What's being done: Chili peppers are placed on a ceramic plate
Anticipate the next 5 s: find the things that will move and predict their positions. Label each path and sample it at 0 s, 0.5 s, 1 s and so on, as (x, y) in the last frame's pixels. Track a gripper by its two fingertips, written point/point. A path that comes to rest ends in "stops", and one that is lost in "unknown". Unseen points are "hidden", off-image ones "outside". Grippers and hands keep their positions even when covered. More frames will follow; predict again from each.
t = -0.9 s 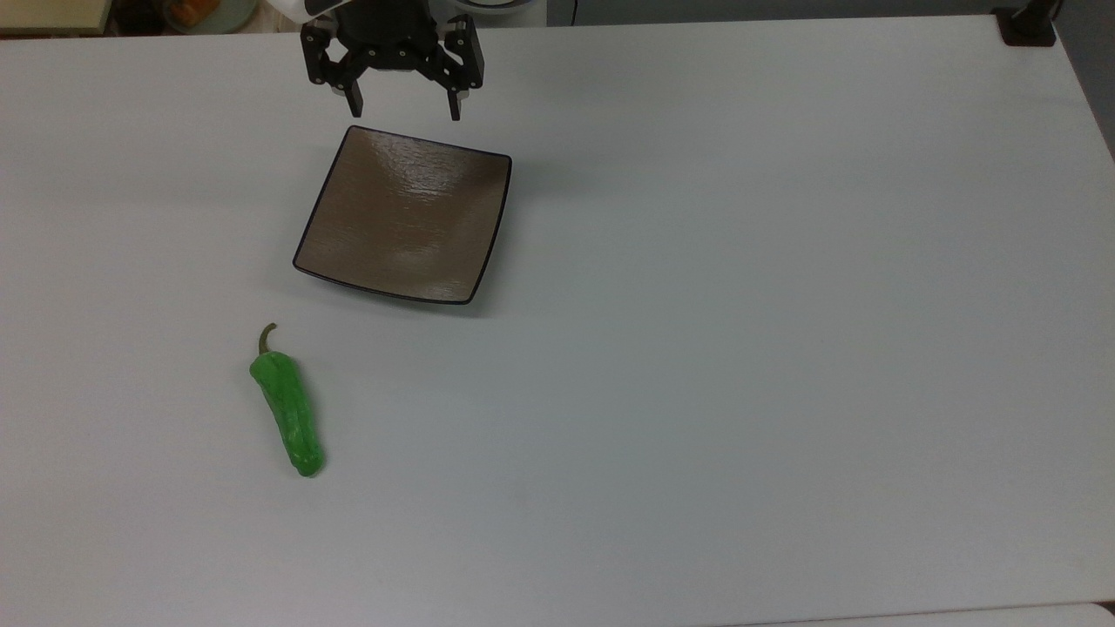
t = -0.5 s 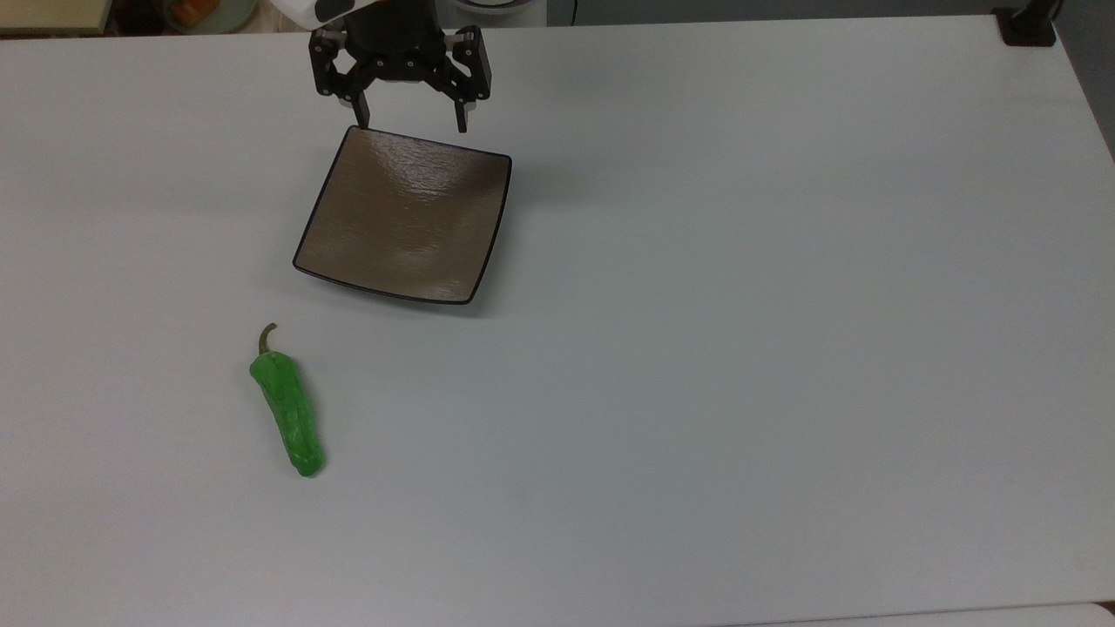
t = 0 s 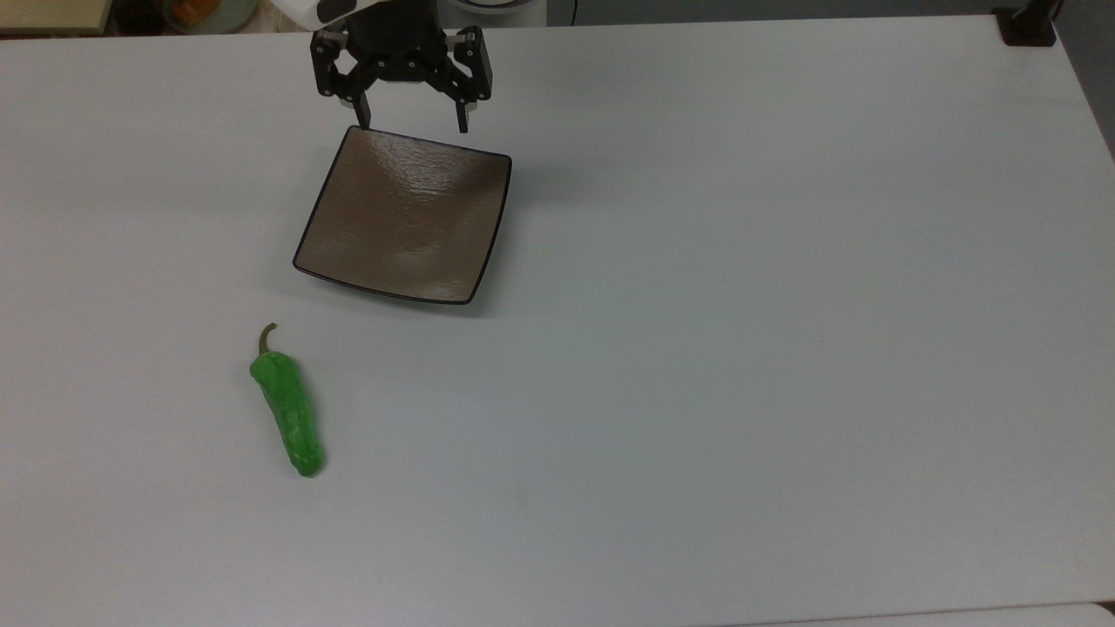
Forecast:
green chili pepper: (287, 406) (287, 406) (287, 406) (287, 406) (287, 406) (287, 406) (284, 406) (286, 380) (345, 292) (415, 232) (415, 232)
gripper: (369, 126)/(458, 128) (356, 153)/(444, 147) (299, 206)/(386, 190) (242, 277)/(332, 267) (239, 387)/(325, 387) (261, 418)/(338, 419) (284, 427)/(313, 428) (264, 407)/(293, 408) (339, 295)/(367, 291) (352, 228)/(427, 210) (342, 163)/(427, 147)

